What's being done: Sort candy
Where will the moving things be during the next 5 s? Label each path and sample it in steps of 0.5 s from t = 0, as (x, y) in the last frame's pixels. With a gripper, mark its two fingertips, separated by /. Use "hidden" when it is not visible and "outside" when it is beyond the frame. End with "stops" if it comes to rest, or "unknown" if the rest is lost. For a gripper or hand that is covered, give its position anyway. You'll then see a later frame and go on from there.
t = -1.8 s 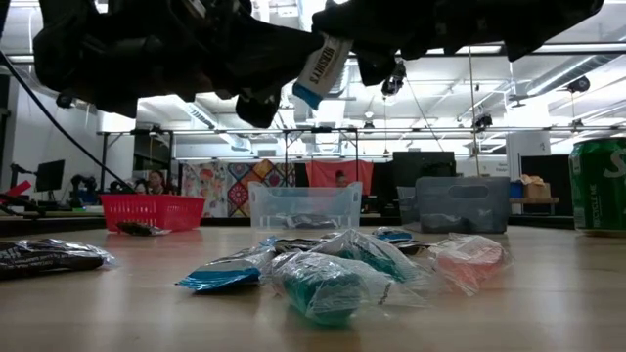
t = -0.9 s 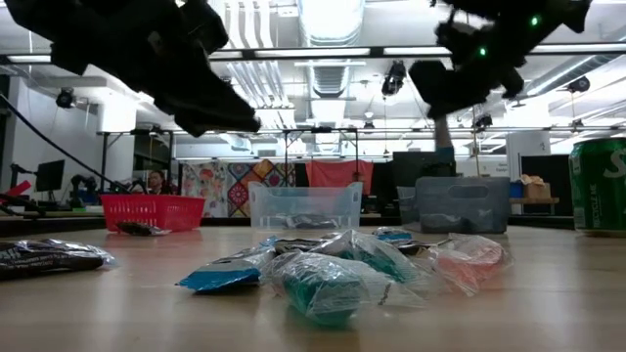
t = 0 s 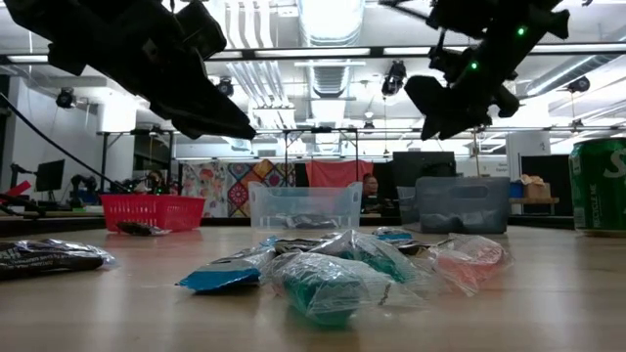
white and blue Hershey's candy: (298, 243) (298, 243) (298, 243) (298, 243) (302, 242) (310, 200) (323, 134) (334, 107) (342, 102) (348, 98) (399, 129)
robot's left gripper: (251, 132)/(246, 123) (273, 128)/(268, 119) (312, 189)/(309, 188) (312, 243)/(307, 253) (304, 256)/(302, 260) (302, 201)/(300, 205) (307, 118)/(308, 118) (305, 115)/(307, 116) (327, 99)/(330, 99) (329, 101)/(333, 101) (306, 121)/(312, 124)
robot's right gripper: (425, 138)/(440, 137) (412, 120)/(425, 123) (410, 110)/(421, 114) (410, 109)/(421, 114) (410, 109)/(421, 114) (406, 103)/(418, 112) (356, 92)/(365, 109) (332, 89)/(343, 107) (331, 89)/(342, 107) (335, 95)/(336, 97) (378, 118)/(379, 119)

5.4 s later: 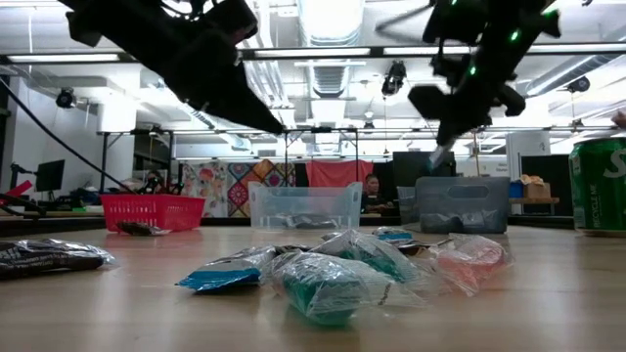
dark brown wrapped chocolate: (142, 229) (142, 229) (142, 229) (142, 229) (142, 229) (144, 230) (148, 232) (149, 233) (152, 231) (172, 223) (229, 202)
robot's left gripper: (277, 128)/(280, 129) (244, 163)/(239, 168) (158, 200)/(148, 217) (157, 216)/(157, 216) (159, 222)/(159, 222) (162, 237)/(162, 237) (166, 218)/(166, 218) (158, 198)/(155, 199) (145, 234)/(131, 243) (162, 219)/(161, 220) (264, 113)/(264, 113)
robot's right gripper: (441, 140)/(442, 140) (439, 152)/(448, 151) (433, 154)/(445, 152) (429, 153)/(442, 152) (429, 152)/(441, 151) (428, 153)/(441, 152) (428, 153)/(441, 152) (424, 150)/(436, 150) (424, 150)/(436, 150) (423, 149)/(435, 148) (415, 134)/(426, 136)

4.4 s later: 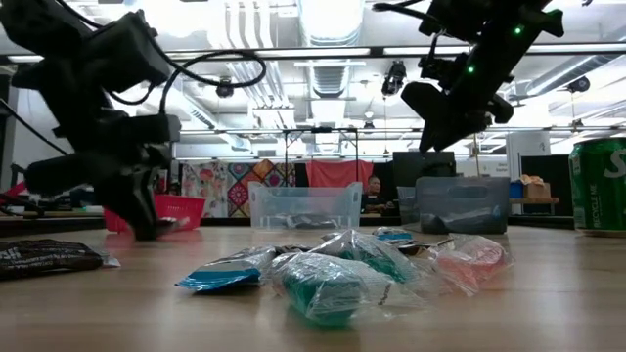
dark brown wrapped chocolate: (160, 228) (218, 206) (275, 185) (304, 199) (308, 215) stops
orange candy in clear wrapper: hidden hidden hidden hidden hidden hidden hidden hidden (554, 216) (511, 249) (509, 249)
robot's left gripper: (153, 229)/(152, 230) (246, 130)/(246, 131) (293, 140)/(294, 141) (295, 159)/(298, 163) (315, 116)/(317, 117) (313, 97)/(314, 98) (310, 90)/(311, 91) (311, 92)/(311, 92) (307, 97)/(306, 95) (333, 81)/(327, 74) (334, 90)/(329, 85)
robot's right gripper: (424, 150)/(436, 149) (417, 139)/(429, 140) (408, 114)/(419, 117) (417, 109)/(427, 121) (524, 99)/(538, 121) outside outside outside (564, 156)/(564, 156) (505, 127)/(505, 127) (500, 194)/(513, 199)

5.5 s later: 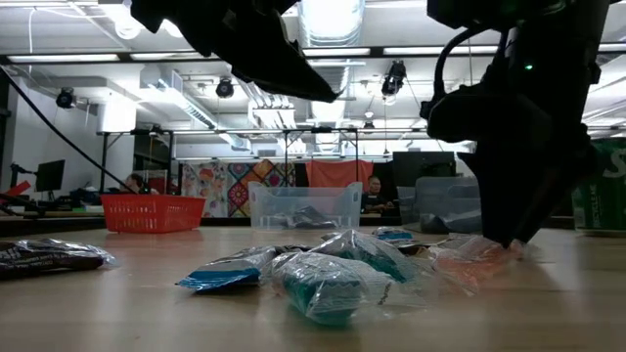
orange candy in clear wrapper: (504, 250) (448, 201) (323, 126) (234, 132) (185, 160) (166, 167) hidden hidden hidden hidden hidden
robot's left gripper: (329, 97)/(325, 92) (273, 29)/(269, 19) (184, 51)/(182, 39) (171, 19)/(165, 2) (166, 1)/outside (169, 5)/outside (172, 7)/outside (173, 8)/outside (170, 13)/outside (147, 35)/(139, 15) outside
robot's right gripper: (499, 255)/(515, 253) (477, 211)/(477, 211) (299, 101)/(299, 101) (239, 138)/(240, 138) (191, 160)/(191, 160) (172, 157)/(173, 158) (172, 155)/(172, 155) (168, 151)/(175, 152) (177, 145)/(190, 147) (244, 83)/(250, 88) (313, 9)/(317, 18)

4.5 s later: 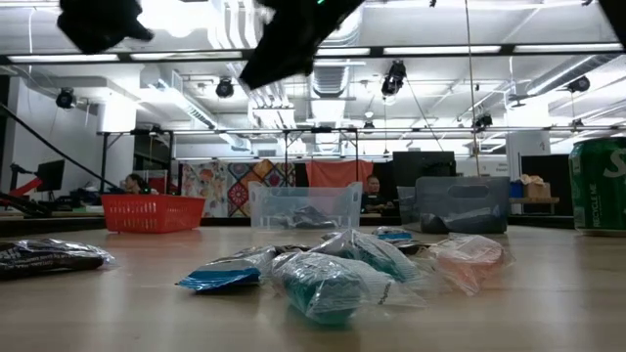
dark brown wrapped chocolate: hidden hidden hidden hidden hidden (125, 123) (254, 87) (276, 156) (284, 192) (295, 214) (297, 218)
robot's left gripper: (147, 35)/(139, 15) outside outside outside outside (153, 117)/(153, 117) (282, 38)/(282, 38) (284, 155)/(284, 155) (286, 167)/(287, 167) (284, 160)/(290, 161) (289, 97)/(292, 95)
robot's right gripper: (244, 83)/(250, 88) (313, 9)/(317, 18) (315, 7)/(319, 17) (316, 11)/(320, 21) (316, 11)/(321, 21) outside outside (410, 36)/(415, 47) (404, 37)/(411, 50) (396, 42)/(404, 56) (381, 80)/(393, 94)

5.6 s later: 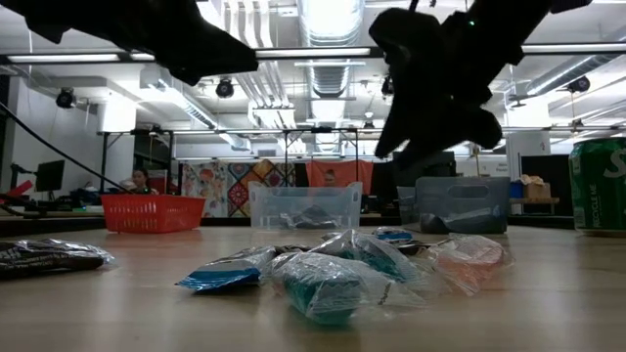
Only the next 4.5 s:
white and blue Hershey's candy: (392, 236) (392, 236) (392, 236) (388, 237) (387, 236) (385, 177) (407, 137) hidden hidden hidden
robot's left gripper: (255, 63)/(253, 57) (257, 66)/(255, 60) (263, 67)/(261, 61) (263, 68)/(261, 62) (263, 68)/(261, 62) (262, 70)/(261, 63) (259, 79)/(258, 72) (242, 114)/(242, 106) (176, 160)/(176, 151) (61, 186)/(41, 181)
robot's right gripper: (380, 152)/(396, 163) (429, 207)/(447, 210) (395, 211)/(412, 214) (368, 238)/(386, 238) (368, 240)/(375, 239) (361, 186)/(362, 186) (408, 129)/(409, 129) (428, 155)/(437, 151) (420, 153)/(431, 149) (414, 151)/(424, 147)

